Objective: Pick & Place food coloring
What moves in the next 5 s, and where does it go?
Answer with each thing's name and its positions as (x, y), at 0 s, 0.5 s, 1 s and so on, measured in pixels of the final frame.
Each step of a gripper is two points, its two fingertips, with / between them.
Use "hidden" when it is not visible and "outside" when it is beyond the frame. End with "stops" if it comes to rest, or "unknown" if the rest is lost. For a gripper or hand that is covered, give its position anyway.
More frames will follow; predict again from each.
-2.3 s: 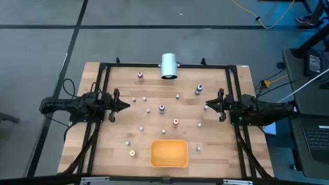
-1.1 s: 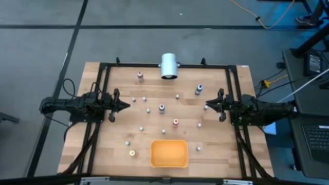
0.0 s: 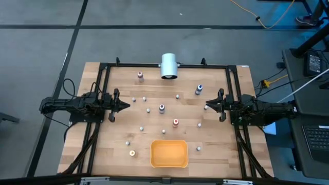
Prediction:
robot's left gripper: (130, 105)/(130, 105) (130, 105)/(130, 105) (130, 105)/(130, 105) (130, 105)/(130, 105) (130, 102)/(130, 102) (130, 100)/(130, 100) stops
robot's right gripper: (206, 104)/(206, 102) (206, 104)/(206, 102) (206, 104)/(206, 102) (206, 104)/(206, 102) (206, 104)/(206, 102) (206, 104)/(206, 102) (206, 102)/(206, 100) (213, 94)/(214, 92) (207, 91)/(211, 85) (204, 89)/(209, 83) (200, 90)/(204, 84)

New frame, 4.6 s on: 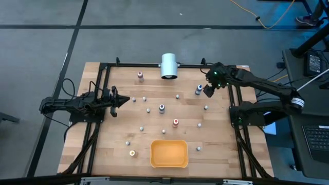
robot's right gripper: (203, 89)/(208, 83) (199, 90)/(203, 84) (197, 91)/(201, 84) (198, 88)/(203, 82) (207, 89)/(212, 82) (207, 104)/(212, 98) (206, 109)/(211, 103) (203, 109)/(208, 103) (204, 110)/(208, 105) (205, 109)/(207, 107) (204, 109)/(206, 107)

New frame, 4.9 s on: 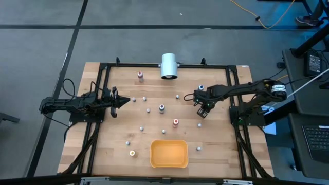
robot's right gripper: (205, 109)/(206, 107) (200, 106)/(201, 104) (198, 118)/(198, 115) (187, 137)/(186, 134) (183, 152)/(182, 148) (178, 150)/(178, 147) (177, 150)/(177, 147) (179, 150)/(179, 147) (179, 149)/(180, 145) (179, 148)/(180, 144) (183, 142)/(184, 137)

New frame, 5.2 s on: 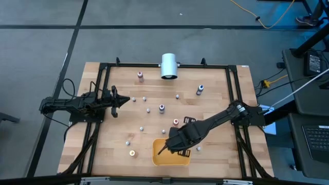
robot's right gripper: (184, 139)/(185, 134) (193, 128)/(194, 122) (214, 114)/(215, 109) (210, 119)/(212, 112) (203, 126)/(205, 119) (200, 127)/(203, 121) (198, 126)/(201, 120) (198, 128)/(200, 122) (198, 127)/(199, 123) (198, 126)/(199, 124) (191, 128)/(191, 125)

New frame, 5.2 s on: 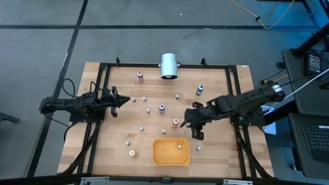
robot's right gripper: (188, 128)/(188, 125) (185, 142)/(185, 139) (179, 153)/(179, 150) (179, 154)/(179, 152) (178, 152)/(179, 149) (180, 152)/(181, 149) (180, 153)/(181, 149) (181, 153)/(182, 148) (180, 153)/(181, 148) (186, 148)/(187, 143) (202, 142)/(203, 136)

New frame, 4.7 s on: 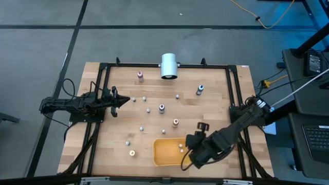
robot's right gripper: (193, 144)/(194, 139) (208, 143)/(208, 137) (215, 145)/(215, 138) (208, 148)/(207, 143) (205, 149)/(204, 141) (202, 152)/(201, 144) (198, 152)/(198, 144) (199, 152)/(198, 144) (198, 149)/(198, 147) (203, 149)/(203, 146) (210, 142)/(210, 139)

